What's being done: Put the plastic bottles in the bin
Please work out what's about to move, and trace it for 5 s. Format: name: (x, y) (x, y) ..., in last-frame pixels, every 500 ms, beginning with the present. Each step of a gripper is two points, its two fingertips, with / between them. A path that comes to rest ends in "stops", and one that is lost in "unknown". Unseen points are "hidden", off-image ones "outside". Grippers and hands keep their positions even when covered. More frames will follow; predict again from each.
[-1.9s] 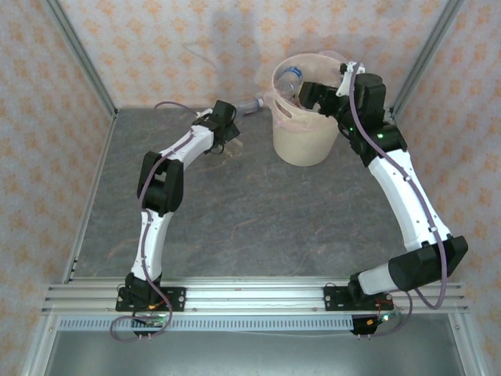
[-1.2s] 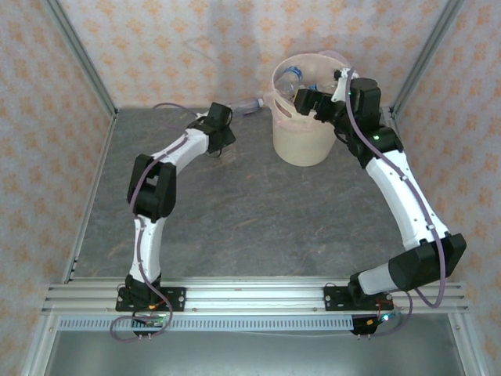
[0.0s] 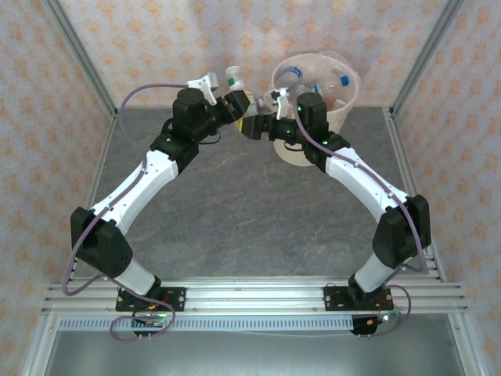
plastic bottle with white cap and green-marked label: (242, 97) (283, 80) (324, 64) (328, 82) hidden hidden (326, 93) stops
left gripper: (243, 92)/(246, 109) (230, 100)/(232, 117) (217, 108)/(219, 126) (213, 117)/(217, 135) (205, 118)/(212, 136) (202, 112)/(209, 128) (212, 106)/(216, 120) (221, 106)/(223, 118) (225, 107)/(226, 119) (228, 108)/(230, 120) (228, 109)/(231, 121)
right gripper: (241, 131)/(241, 119) (273, 112)/(275, 99) (305, 94)/(309, 78) (304, 86)/(308, 68) (274, 93)/(276, 73) (234, 108)/(233, 89) (216, 121)/(216, 104) (221, 126)/(220, 109) (225, 126)/(224, 108) (230, 126)/(228, 108) (233, 127)/(231, 108)

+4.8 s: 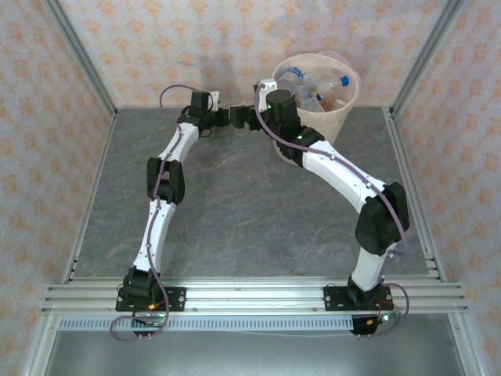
clear plastic bottle with pink label: (242, 109) (242, 117) (241, 139) (232, 154) (235, 149) (251, 143) (289, 105) (321, 89) (329, 93) (333, 95) (335, 94)
left gripper: (230, 108)/(232, 120) (226, 115)/(229, 127) (224, 139)/(227, 151) (213, 159)/(218, 171) (213, 160)/(219, 169) (224, 159)/(230, 169) (232, 154)/(236, 164) (230, 155)/(234, 166) (224, 156)/(228, 167) (188, 167)/(205, 171) (131, 186)/(171, 177)
right gripper: (233, 126)/(230, 107) (235, 128)/(233, 109) (241, 137)/(240, 117) (253, 156)/(250, 138) (262, 154)/(248, 135) (262, 149)/(250, 127) (288, 113)/(283, 94) (313, 85)/(317, 67) (317, 88)/(324, 68) (324, 114)/(345, 104) (331, 156)/(375, 161)

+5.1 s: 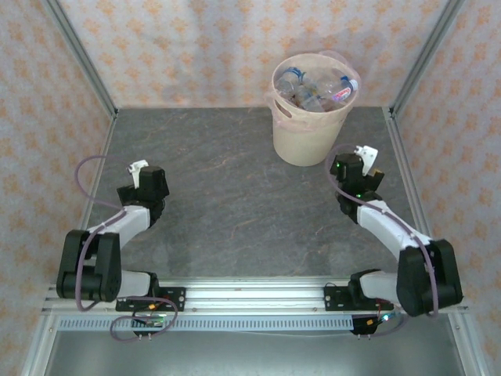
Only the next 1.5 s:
left gripper: (120, 190)/(164, 178) (137, 179)/(177, 171) stops
right gripper: (333, 164)/(380, 172) (329, 165)/(374, 175) (328, 175)/(369, 181) (335, 171)/(376, 181)

